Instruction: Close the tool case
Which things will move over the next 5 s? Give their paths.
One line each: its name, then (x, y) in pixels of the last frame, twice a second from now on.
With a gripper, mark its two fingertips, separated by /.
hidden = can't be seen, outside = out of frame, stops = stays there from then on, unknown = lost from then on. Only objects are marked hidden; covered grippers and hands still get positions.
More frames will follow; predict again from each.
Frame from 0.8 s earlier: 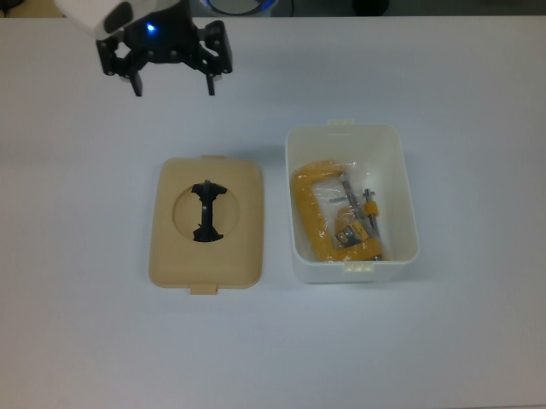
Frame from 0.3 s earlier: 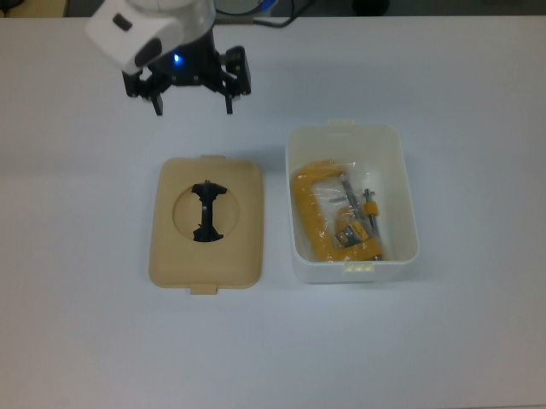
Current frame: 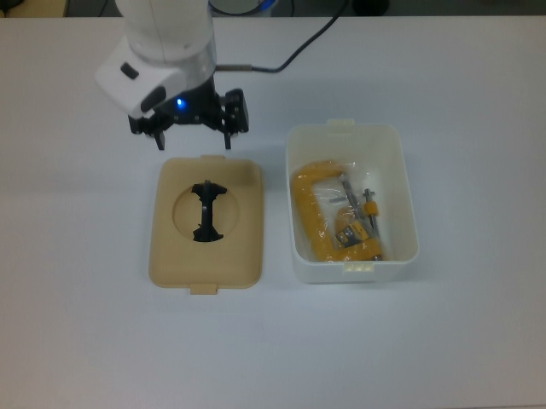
tan case lid with black handle: (206, 222) (206, 222) (206, 222) (206, 222) (204, 223) (192, 213) (181, 190) (193, 166) (236, 149) (294, 156) (327, 176)
gripper: (163, 143)/(224, 143) (168, 174)/(224, 176) (179, 193)/(232, 197) (188, 200)/(227, 202) (201, 203)/(213, 204) (192, 194)/(198, 195) (170, 155)/(177, 156) (179, 122)/(186, 123) (232, 109)/(239, 110) (298, 112)/(305, 113) (326, 142)/(333, 142)

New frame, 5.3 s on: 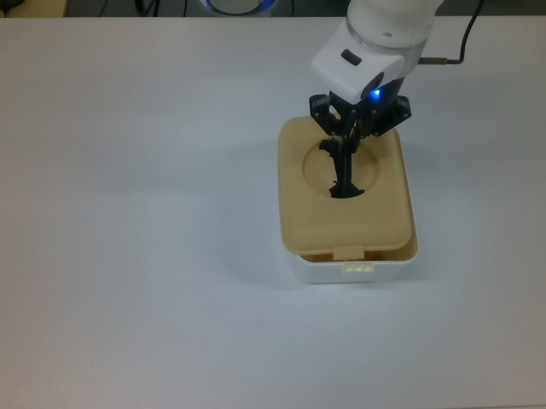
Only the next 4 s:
gripper: (342, 147)/(349, 147) (350, 145)/(356, 145) (353, 150)/(359, 150) (344, 158)/(374, 160) (330, 146)/(391, 149) (326, 120)/(389, 124) (325, 118)/(387, 122) (256, 84)/(321, 98) (154, 32)/(221, 53)

